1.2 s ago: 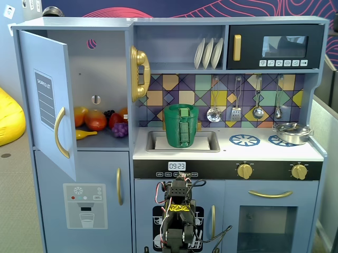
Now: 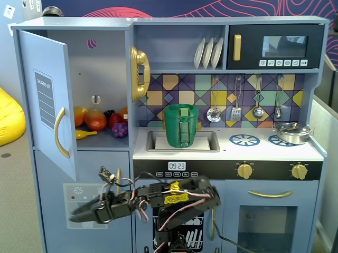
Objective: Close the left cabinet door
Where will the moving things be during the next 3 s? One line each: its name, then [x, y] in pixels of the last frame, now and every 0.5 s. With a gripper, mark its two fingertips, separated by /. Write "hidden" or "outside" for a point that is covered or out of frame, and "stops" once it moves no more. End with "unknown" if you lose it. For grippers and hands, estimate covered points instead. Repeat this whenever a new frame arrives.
blue cabinet door with shopping list: [48, 103] [49, 103] [49, 103] [64, 95] [74, 90] stops
black robot gripper: [69, 220]/[71, 214] [40, 203]/[42, 197] [21, 182]/[24, 175] [63, 160]/[69, 155] [92, 143]/[99, 139] [123, 152]/[128, 149] [162, 170]/[166, 169]

